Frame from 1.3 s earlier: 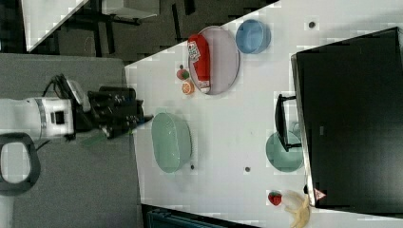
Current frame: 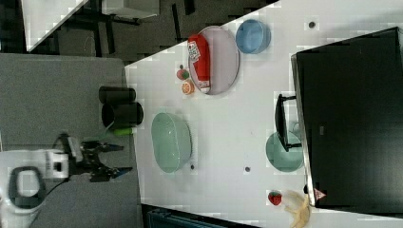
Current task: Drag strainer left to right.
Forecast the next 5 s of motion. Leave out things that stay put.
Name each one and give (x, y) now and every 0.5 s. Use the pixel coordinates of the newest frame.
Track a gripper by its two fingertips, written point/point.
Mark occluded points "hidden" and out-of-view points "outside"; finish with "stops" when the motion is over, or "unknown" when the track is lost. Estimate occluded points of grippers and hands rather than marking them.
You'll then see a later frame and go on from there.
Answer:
green strainer: (171, 142) (171, 142) (171, 142) (172, 143) (175, 144) (177, 145) (190, 142) (206, 138) (223, 134) (230, 133) (236, 133)
robot gripper: (124, 148)/(133, 169) (137, 146)/(143, 167) (158, 144)/(161, 166) (178, 140)/(180, 164) (180, 138)/(183, 162) (182, 136)/(186, 159) (196, 131)/(199, 157) (215, 126)/(217, 154) (234, 121)/(235, 151) (244, 119)/(246, 151) (248, 120)/(251, 152)

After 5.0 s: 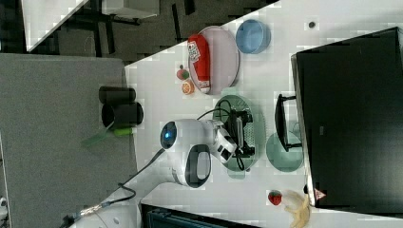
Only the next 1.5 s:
robot gripper: (252, 119)/(254, 151) (202, 129)/(209, 161) (153, 140)/(164, 170) (125, 145)/(139, 175)

